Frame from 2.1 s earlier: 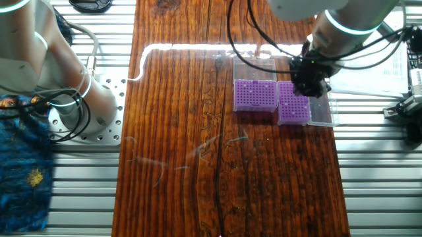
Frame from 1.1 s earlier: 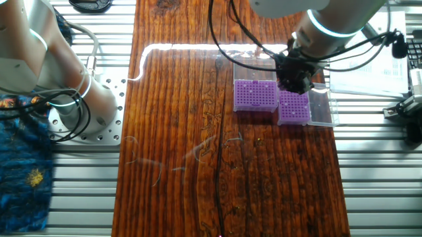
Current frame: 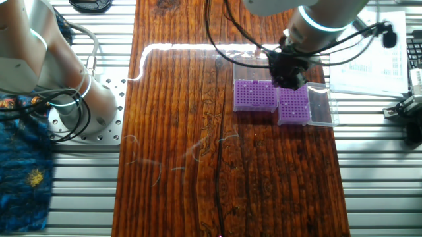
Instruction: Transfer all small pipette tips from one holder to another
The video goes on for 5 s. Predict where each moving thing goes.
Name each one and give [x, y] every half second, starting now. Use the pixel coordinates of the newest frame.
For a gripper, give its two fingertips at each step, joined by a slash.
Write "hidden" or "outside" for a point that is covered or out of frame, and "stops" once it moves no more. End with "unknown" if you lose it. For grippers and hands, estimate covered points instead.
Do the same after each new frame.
gripper: [274, 85]/[274, 86] [271, 86]/[271, 87] [272, 88]/[273, 88] [272, 88]/[273, 89] [272, 91]/[273, 91] [274, 90]/[274, 90] [274, 90]/[275, 90] [274, 91]/[275, 91] [274, 91]/[275, 92] [273, 91]/[277, 96] [274, 101]/[279, 106]

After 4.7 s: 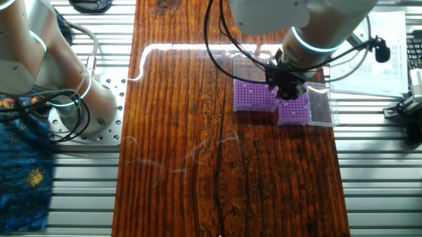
gripper: [273, 94]/[278, 99] [274, 103]/[278, 107] [276, 106]/[276, 106] [276, 105]/[276, 105] [277, 105]/[277, 105] [283, 107]/[283, 107] [293, 108]/[293, 108] [295, 114]/[296, 115] stops

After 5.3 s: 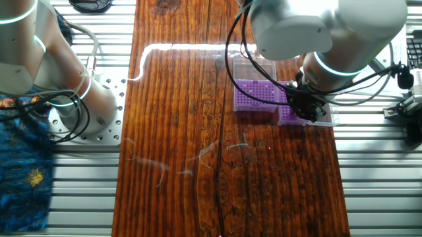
small clear pipette tip: [294, 113] [295, 112] [293, 107] [283, 100] [277, 96] [277, 96] [277, 96] [276, 96] [267, 93] [251, 92] [247, 93]
gripper: [294, 115]/[295, 115] [295, 113]/[296, 114] [296, 109]/[297, 109] [289, 98]/[289, 99] [277, 96]/[278, 96] [277, 95]/[278, 96] [277, 96]/[278, 97] [277, 96]/[278, 97] [270, 94]/[271, 95] [251, 93]/[252, 93] [249, 93]/[250, 94]

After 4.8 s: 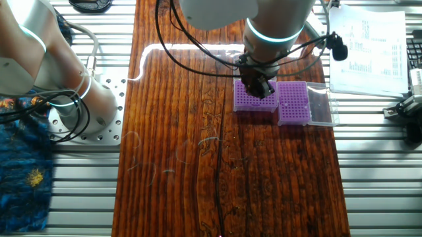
gripper: [250, 93]/[250, 94] [247, 94]/[248, 95] [246, 94]/[246, 95] [246, 94]/[246, 95] [246, 94]/[246, 95] [246, 95]/[246, 95] [245, 94]/[247, 96] [246, 92]/[250, 97] [267, 98]/[267, 98] [278, 102]/[278, 102] [283, 103]/[288, 108]

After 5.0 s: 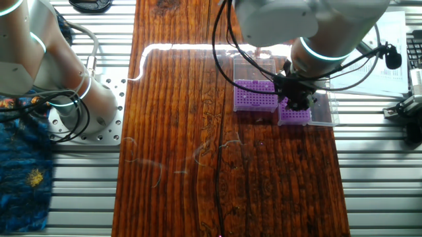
small clear pipette tip: [286, 105] [286, 105] [286, 105] [286, 105] [286, 105] [286, 104] [288, 102] [285, 96] [271, 94] [266, 94] [263, 93]
gripper: [283, 103]/[288, 108] [287, 103]/[292, 108] [286, 103]/[291, 108] [285, 104]/[290, 109] [285, 104]/[290, 109] [287, 106]/[287, 106] [289, 102]/[289, 102] [285, 95]/[286, 96] [272, 93]/[272, 93] [266, 95]/[267, 96] [264, 93]/[264, 94]

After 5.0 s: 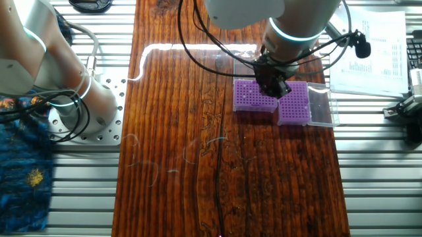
gripper: [264, 93]/[264, 94] [262, 94]/[263, 95] [262, 94]/[262, 95] [262, 95]/[262, 95] [262, 95]/[262, 96] [262, 96]/[262, 96] [262, 96]/[262, 97] [260, 94]/[264, 99] [267, 92]/[271, 97] [279, 95]/[283, 100] [288, 99]/[292, 104]

